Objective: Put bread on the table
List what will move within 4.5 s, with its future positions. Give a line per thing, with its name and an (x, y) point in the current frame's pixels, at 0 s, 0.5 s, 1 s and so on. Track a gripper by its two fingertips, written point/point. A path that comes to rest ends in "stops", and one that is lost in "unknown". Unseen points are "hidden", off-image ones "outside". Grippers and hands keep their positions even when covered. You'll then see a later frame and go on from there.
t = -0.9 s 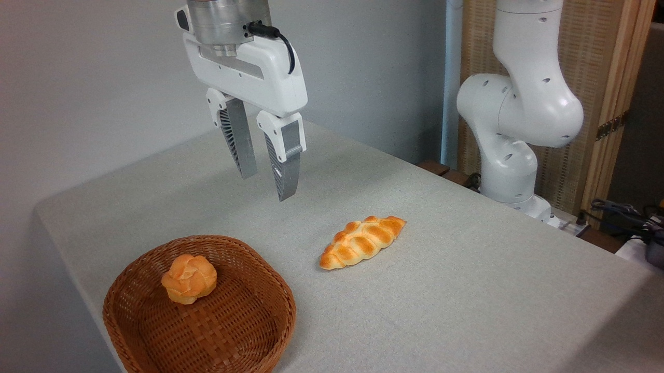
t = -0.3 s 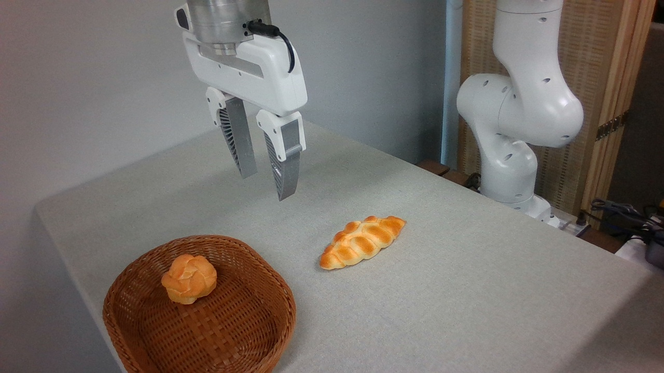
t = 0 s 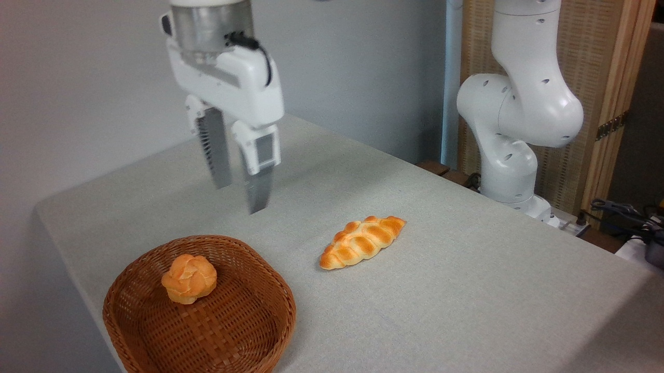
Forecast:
round bread roll: (189, 279) (189, 279) (187, 278) (186, 274) (185, 270) (202, 241) (257, 196) (283, 211) stops
robot gripper: (223, 187)/(258, 210) (178, 245)/(200, 269) (177, 271)/(195, 292) (178, 268)/(192, 284) (178, 264)/(189, 276) (195, 235)/(204, 243) (250, 192)/(257, 197) (269, 202)/(278, 209) (252, 179)/(274, 196) (242, 166)/(272, 189)

